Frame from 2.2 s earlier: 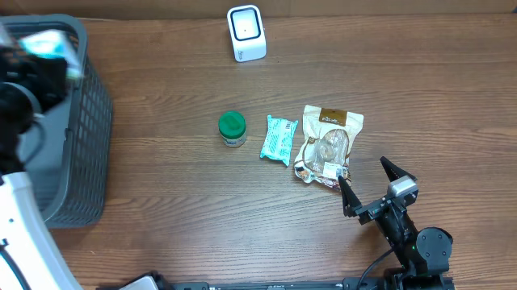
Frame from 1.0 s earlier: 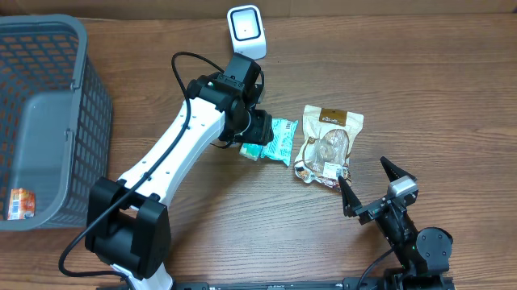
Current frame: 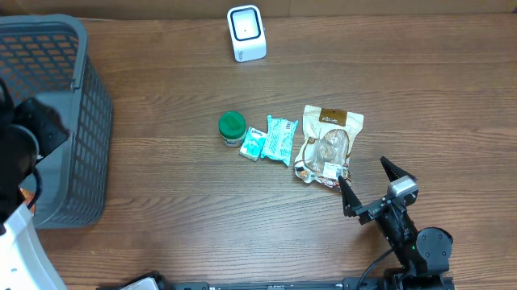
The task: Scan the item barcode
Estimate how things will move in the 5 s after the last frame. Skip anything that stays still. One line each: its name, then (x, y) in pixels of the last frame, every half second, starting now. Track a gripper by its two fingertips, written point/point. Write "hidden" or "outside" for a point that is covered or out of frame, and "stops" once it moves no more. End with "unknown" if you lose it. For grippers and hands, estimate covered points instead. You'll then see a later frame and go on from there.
small orange tissue pack: (22, 204) (22, 204) (22, 204) hidden hidden hidden hidden (33, 204) (31, 206) (31, 211) (34, 210)
robot's left gripper: (31, 136)/(54, 117) (3, 168)/(33, 138) outside/(24, 170) (3, 202)/(41, 180) (16, 199)/(57, 183) (16, 196)/(54, 181) (47, 181)/(55, 177) (48, 184)/(70, 171) (16, 207)/(52, 178) (10, 219)/(33, 193) (38, 212)/(41, 208)

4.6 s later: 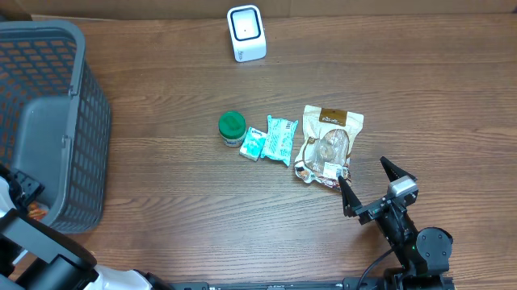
small orange tissue pack: (31, 213) (35, 209) (29, 160) (88, 83) (224, 94) (282, 135) (296, 152) stops
robot's left gripper: (13, 217)/(33, 195) (40, 210)/(40, 210) (36, 184)/(37, 183) (80, 54)/(80, 54) (234, 104)/(234, 104) (283, 131)/(287, 131) (267, 124)/(288, 125) (143, 70)/(191, 65) (15, 110)/(69, 83) stops

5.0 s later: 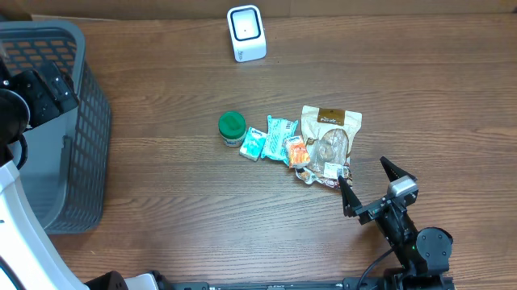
robot's right gripper: (341, 177)/(380, 158) (341, 177)/(380, 158) (341, 177)/(380, 158) (341, 176)/(380, 158) (336, 181)/(371, 154) (343, 126)/(373, 128) (338, 140)/(366, 150) (318, 151)/(337, 154) (291, 151)/(311, 157) (263, 163)/(283, 163) (273, 162)/(295, 163)

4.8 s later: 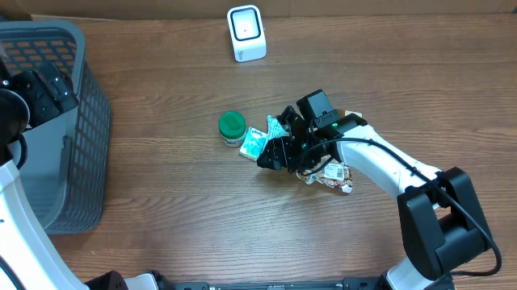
small orange tissue pack: hidden hidden (285, 147) (285, 147) (285, 147) (285, 147) (293, 148) (300, 150) stops
beige and brown food pouch: (328, 147) (337, 146) (346, 141) (349, 133) (346, 130) (346, 130) (355, 129) (363, 128) (363, 128) (363, 128) (360, 126)
robot's right gripper: (260, 164)/(280, 163) (293, 169)/(320, 173) (339, 158)/(371, 170) (350, 117)/(376, 135) (331, 98)/(354, 111) (295, 97)/(323, 106) (290, 126)/(317, 135) (313, 139)/(338, 152) (374, 113)/(396, 134) (375, 124)/(396, 145) (365, 117)/(386, 131)

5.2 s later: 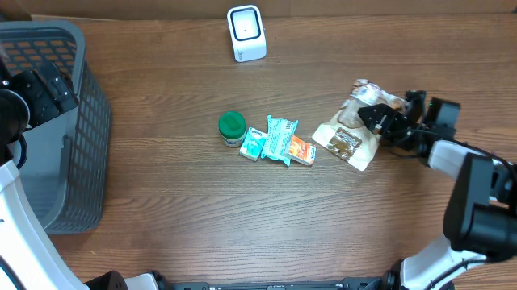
small orange tissue pack: (300, 150) (302, 157) (302, 170) (301, 178) (301, 180) hidden hidden (301, 180) stops
beige and brown food pouch: (357, 124) (329, 121) (321, 129) (319, 129) (311, 136) (294, 155) (290, 121) (293, 48) (282, 27) (264, 33) (260, 42)
robot's right gripper: (357, 114)/(377, 125) (332, 120)/(340, 123) (328, 133)/(328, 134) (335, 123)/(335, 123) (316, 146)/(316, 146) (302, 160)/(303, 160) (297, 145)/(297, 145) (305, 33)/(305, 33) (279, 23)/(279, 23) (275, 39)/(275, 39) (268, 53)/(268, 53)

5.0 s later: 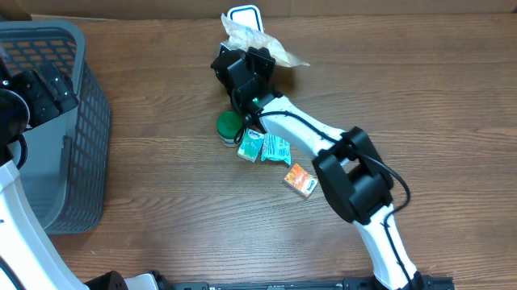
small orange tissue pack: (301, 180) (301, 180) (301, 180) (301, 180) (301, 180) (301, 180) (304, 181) (305, 175) (305, 165) (305, 154) (306, 148)
beige and brown food pouch: (260, 42) (276, 20) (402, 64) (399, 86) (396, 108) (393, 130) stops
robot's right gripper: (268, 53)/(268, 53) (290, 57)/(290, 57) (414, 66)/(414, 66) (420, 98)/(420, 98) (403, 120)/(414, 133) (349, 112)/(362, 118) (284, 167)/(284, 167) (288, 201)/(288, 201) (300, 193)/(304, 192) (320, 144)/(328, 143) (297, 146)/(319, 152)

